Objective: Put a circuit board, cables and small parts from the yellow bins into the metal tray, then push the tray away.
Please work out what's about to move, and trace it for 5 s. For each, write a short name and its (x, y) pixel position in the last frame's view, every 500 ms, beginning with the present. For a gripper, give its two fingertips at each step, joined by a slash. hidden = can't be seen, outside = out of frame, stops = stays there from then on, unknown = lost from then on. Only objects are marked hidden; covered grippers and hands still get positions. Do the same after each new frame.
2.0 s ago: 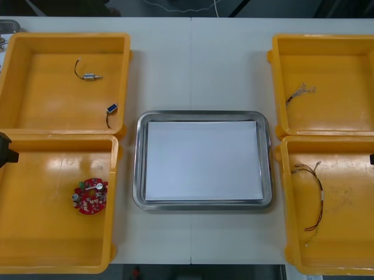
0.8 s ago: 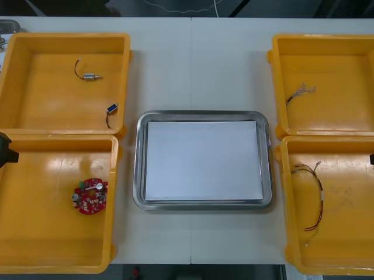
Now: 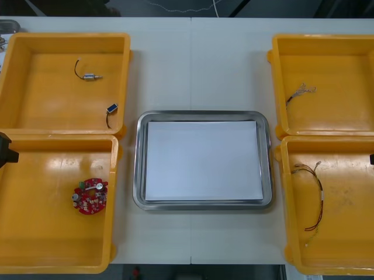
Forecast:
robot's left gripper: (15, 159)/outside (15, 159)/outside (15, 159)/outside (15, 159)/outside (15, 159)/outside (23, 167)/outside (45, 183)/(22, 188) (55, 195)/(33, 200) (72, 190)/(52, 194) (83, 191)/(63, 196) (84, 195)/(65, 199)
robot's right gripper: (371, 161)/outside (371, 161)/outside (371, 161)/outside (371, 161)/outside (371, 160)/outside (368, 158)/outside (346, 183)/(370, 185) (335, 198)/(358, 200) (324, 194)/(344, 197) (315, 197)/(335, 200) (313, 203)/(332, 206)

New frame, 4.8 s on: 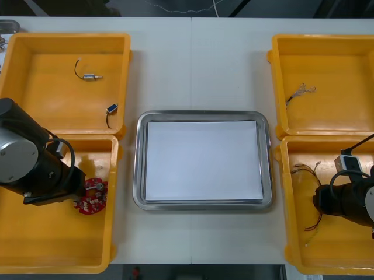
red circuit board: (91, 196) (91, 196) (91, 196) (89, 195) (80, 192) (72, 178) (98, 157) (126, 167) (152, 173) (165, 174) (168, 176)
red, black and yellow wire harness: (314, 196) (314, 196) (315, 196) (331, 194) (357, 184) (369, 174) (373, 159) (373, 161) (373, 163) stops
robot's left gripper: (83, 194)/(64, 199) (86, 197)/(66, 201) (82, 195)/(73, 197) (81, 195)/(75, 196) (67, 193)/(62, 194) (59, 178)/(52, 180) (86, 155)/(80, 155) (115, 160)/(109, 158) (146, 166)/(140, 164) (157, 168)/(152, 166) (159, 169)/(154, 168)
robot's right gripper: (315, 200)/(334, 203) (312, 203)/(331, 206) (321, 204)/(321, 204) (343, 202)/(344, 202) (365, 185)/(365, 185) outside outside stops

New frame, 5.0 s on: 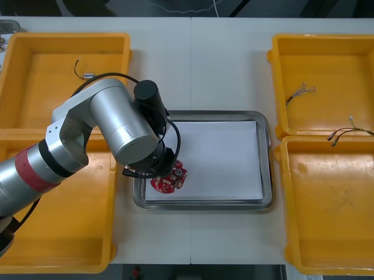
red, black and yellow wire harness: (371, 163) (371, 162) (370, 161) (347, 151) (295, 155) (248, 162) (237, 179) (225, 180) (221, 178) (220, 178) (219, 179)
robot's left gripper: (159, 169)/(154, 168) (158, 170)/(153, 168) (163, 171)/(146, 167) (164, 168)/(145, 163) (156, 137)/(135, 135) (119, 111)/(99, 113) (96, 105)/(76, 106) (92, 89)/(74, 92) (87, 74)/(70, 80) (88, 70)/(76, 83) (94, 74)/(82, 87)
robot's right gripper: outside outside outside (357, 154)/(358, 154) (307, 154)/(307, 154) (259, 157)/(259, 157) (249, 174)/(249, 173) (235, 175)/(235, 174) (228, 174)/(228, 174) (224, 177)/(224, 177) (223, 187)/(224, 168)

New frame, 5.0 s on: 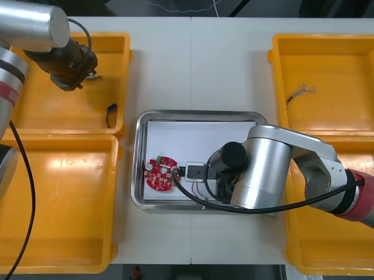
silver solenoid with lead: (88, 76) (88, 76) (88, 76) (87, 77) (86, 78) (81, 73) (94, 71) (126, 95) (158, 115) (164, 127) (163, 131)
robot's left gripper: (94, 74)/(82, 87) (91, 71)/(80, 84) (95, 75)/(84, 87) (91, 79)/(87, 83) (91, 80)/(87, 84) (85, 77)/(81, 81) (99, 75)/(94, 79) (132, 97)/(125, 99) (163, 116)/(156, 117) (168, 128)/(162, 129) (167, 136)/(161, 136)
robot's right gripper: (223, 187)/(224, 168) (224, 184)/(225, 165) (229, 177)/(231, 156) (232, 162)/(236, 140) (260, 126)/(270, 103) (311, 100)/(328, 82) (348, 86)/(370, 75) (348, 92)/(371, 92) (346, 89)/(368, 98) (331, 86)/(352, 95) (322, 80)/(342, 89)

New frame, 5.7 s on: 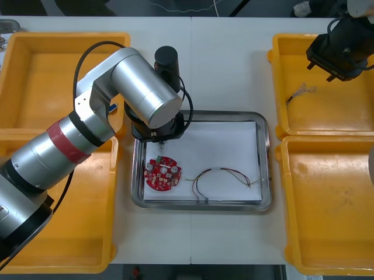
short twisted white cable: (300, 93) (300, 93) (300, 93) (300, 95) (301, 97) (301, 100) (312, 100) (322, 100) stops
robot's left gripper: (173, 136)/(155, 138) (176, 133)/(158, 135) (172, 122)/(151, 126) (147, 109)/(126, 114) (124, 95)/(105, 98) (103, 97)/(88, 93) (98, 97)/(85, 92) (98, 93)/(85, 87) (104, 99)/(94, 91) (110, 110)/(100, 101) (107, 111)/(97, 103)
robot's right gripper: (310, 70)/(327, 80) (304, 77)/(318, 89) (300, 83)/(312, 96) (297, 91)/(307, 103) (301, 100)/(301, 100) (303, 100)/(303, 100) (316, 96)/(316, 97) (337, 91)/(338, 92) (332, 85)/(344, 98) (333, 84)/(345, 98) (314, 88)/(325, 101)

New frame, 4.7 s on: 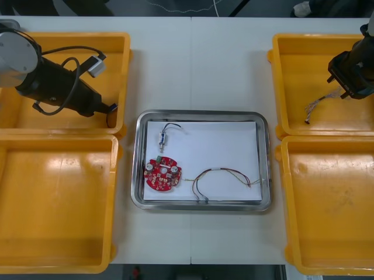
blue solenoid with lead: (111, 111) (111, 111) (111, 111) (111, 111) (111, 111) (111, 110) (109, 108) (104, 101) (98, 89) (92, 85) (89, 83)
short twisted white cable: (323, 101) (323, 101) (323, 101) (323, 101) (320, 101) (319, 100) (329, 91) (331, 78) (316, 63) (264, 80) (234, 90)
robot's left gripper: (110, 111)/(100, 103) (107, 111)/(97, 103) (109, 114)/(99, 106) (112, 117)/(103, 108) (116, 117)/(106, 108) (112, 114)/(108, 110) (111, 114)/(109, 111) (102, 106)/(99, 104) (96, 95)/(92, 94) (90, 91)/(86, 89) (86, 91)/(81, 90)
robot's right gripper: (330, 84)/(341, 98) (304, 90)/(315, 103) (304, 91)/(315, 104) (307, 98)/(317, 112) (309, 102)/(317, 112) (312, 105)/(313, 105) (329, 92)/(330, 92) (339, 74)/(340, 74) (310, 55)/(311, 55) (263, 78)/(263, 77) (240, 113)/(240, 113)

